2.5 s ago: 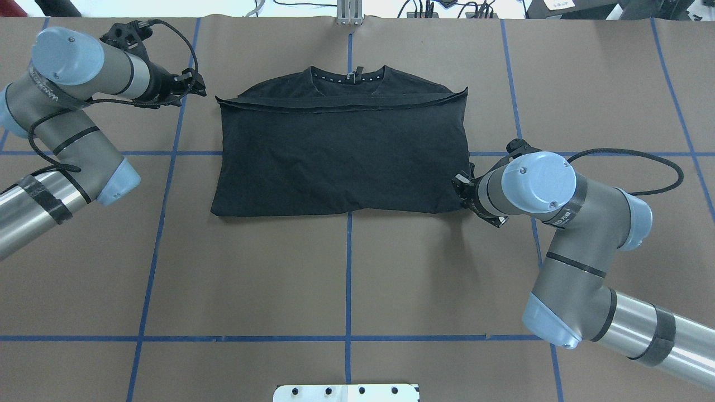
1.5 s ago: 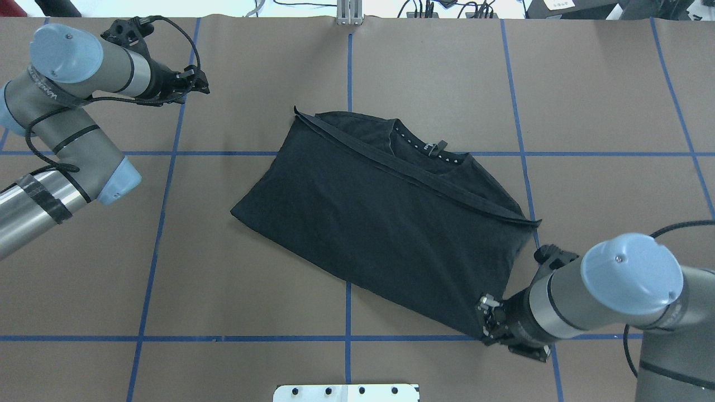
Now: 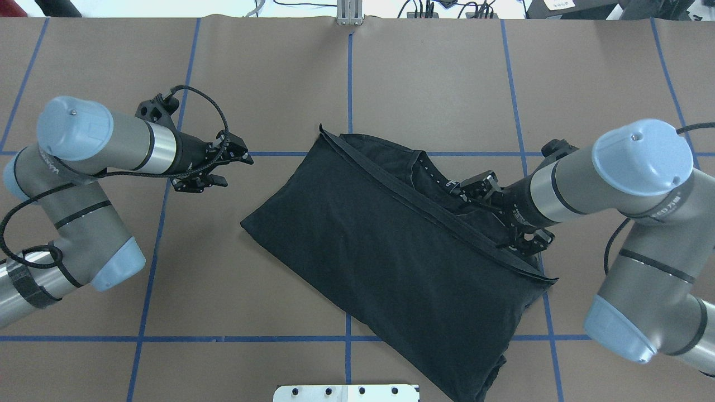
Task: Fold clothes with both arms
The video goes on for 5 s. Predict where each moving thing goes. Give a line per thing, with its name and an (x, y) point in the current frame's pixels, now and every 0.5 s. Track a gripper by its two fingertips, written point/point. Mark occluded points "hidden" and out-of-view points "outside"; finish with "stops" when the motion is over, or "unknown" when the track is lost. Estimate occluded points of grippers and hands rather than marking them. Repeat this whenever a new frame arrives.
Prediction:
black T-shirt: (403, 255) (403, 255) (403, 255) (403, 255) (377, 226) (344, 184) (339, 176) stops
robot's left gripper: (227, 180)/(251, 160) (240, 229)/(262, 209) (244, 233)/(261, 219) (251, 218)/(252, 217) (246, 147)/(246, 147) (266, 65)/(266, 65) (277, 40)/(281, 39) (254, 56)/(285, 42) (205, 94)/(237, 81) (155, 110)/(191, 108) (149, 112)/(185, 111)
robot's right gripper: (462, 209)/(496, 245) (455, 167)/(487, 201) (453, 162)/(485, 196) (455, 160)/(487, 194) (457, 159)/(488, 193) (456, 158)/(487, 192) (442, 154)/(473, 185) (414, 165)/(446, 195) (388, 209)/(421, 221) (376, 253)/(403, 247) (378, 266)/(397, 257)

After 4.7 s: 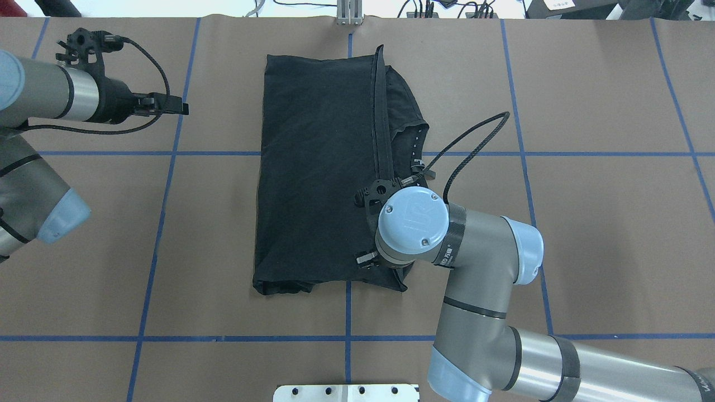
robot's right gripper: (375, 261)/(400, 253) (380, 267)/(397, 258) (387, 265)/(399, 258) (386, 267)/(398, 260) (393, 264)/(393, 264) (418, 263)/(418, 263) (426, 269)/(426, 269) (413, 268)/(431, 261) (408, 259)/(438, 263) (412, 260)/(437, 273) (410, 258)/(434, 273)

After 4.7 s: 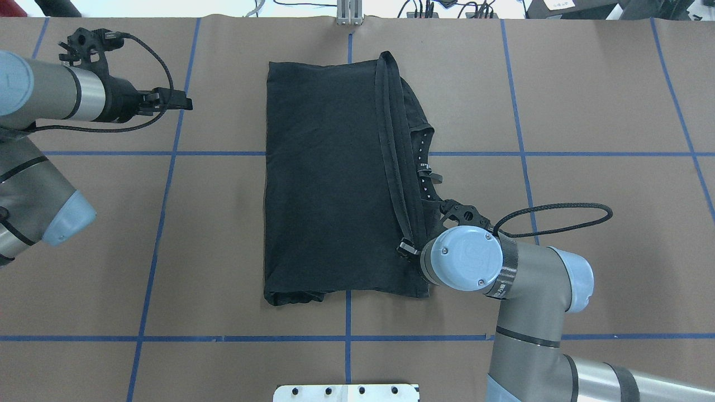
black T-shirt: (345, 180) (345, 180) (345, 180) (345, 180) (345, 180) (346, 180) (353, 189) (356, 197) stops
robot's left gripper: (154, 110)/(191, 105) (155, 110)/(191, 105) (155, 110)/(191, 105) (155, 110)/(191, 105) (155, 110)/(192, 105) (159, 111)/(195, 102) (210, 166)/(241, 142) (243, 261)/(275, 235) (253, 302)/(280, 278) (266, 315)/(285, 299) (272, 317)/(284, 306)
robot's right gripper: (412, 259)/(436, 273) (410, 259)/(433, 273) (407, 259)/(430, 273) (407, 260)/(428, 273) (415, 265)/(417, 267) (415, 263)/(417, 264) (426, 272)/(428, 273) (426, 283)/(428, 284) stops

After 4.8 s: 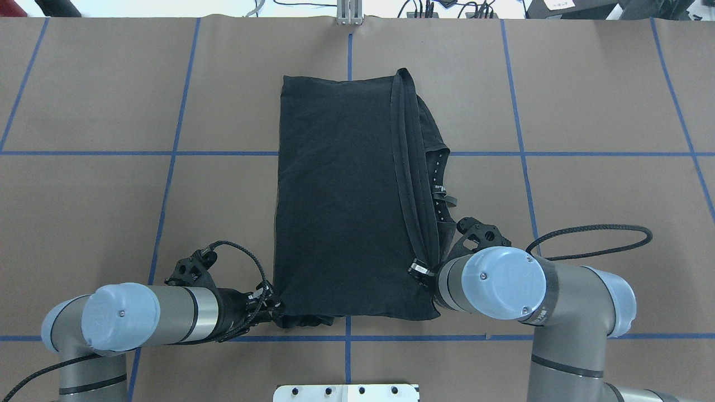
black T-shirt: (357, 199) (357, 199) (357, 199) (357, 199) (358, 202) (365, 220) (367, 226) stops
robot's left gripper: (271, 316)/(284, 304) (273, 320)/(284, 310) (274, 321)/(283, 314) (280, 318)/(280, 318) (281, 330)/(281, 330) (262, 352)/(262, 352) (267, 359)/(269, 357) (277, 365)/(290, 352) (278, 364)/(291, 352) (278, 363)/(291, 351) (280, 355)/(293, 343)
robot's right gripper: (428, 286)/(430, 287) (427, 286)/(429, 287) (426, 286)/(428, 287) (425, 286)/(427, 287) (426, 286)/(428, 288) (431, 303)/(433, 304) (435, 309)/(438, 310) stops

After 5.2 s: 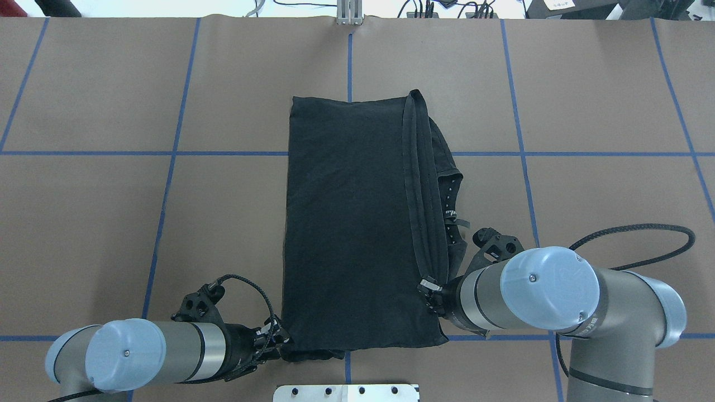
black T-shirt: (368, 227) (368, 227) (368, 227) (366, 228) (366, 227) (368, 222) (369, 186) (370, 173) (370, 167) (370, 163) (368, 154)
robot's left gripper: (279, 353)/(293, 340) (279, 354)/(291, 343) (286, 348)/(286, 348) (282, 349)/(282, 349) (266, 352)/(266, 352) (273, 295)/(273, 295) (277, 185)/(277, 185) (276, 129)/(276, 129) (283, 109)/(283, 109) (281, 103)/(282, 103) (273, 70)/(278, 66)
robot's right gripper: (432, 309)/(434, 311) (431, 310)/(434, 311) (431, 310)/(433, 311) (431, 309)/(433, 310) (435, 311)/(437, 312) (442, 278)/(444, 280) (434, 188)/(435, 190) (427, 135)/(428, 137) (424, 114)/(425, 116) (423, 108)/(425, 110) (427, 87)/(436, 96)

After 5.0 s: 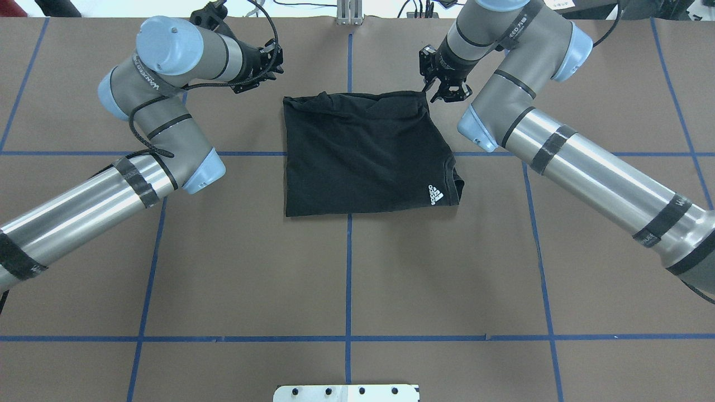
robot's left gripper: (275, 73)/(279, 70) (247, 64)/(269, 43) (206, 88)/(233, 75) (103, 112)/(143, 119) outside outside outside outside outside outside outside
robot's right gripper: (427, 91)/(434, 99) (433, 53)/(459, 78) (487, 59)/(521, 82) (601, 110)/(644, 117) (711, 159)/outside outside outside outside outside outside outside

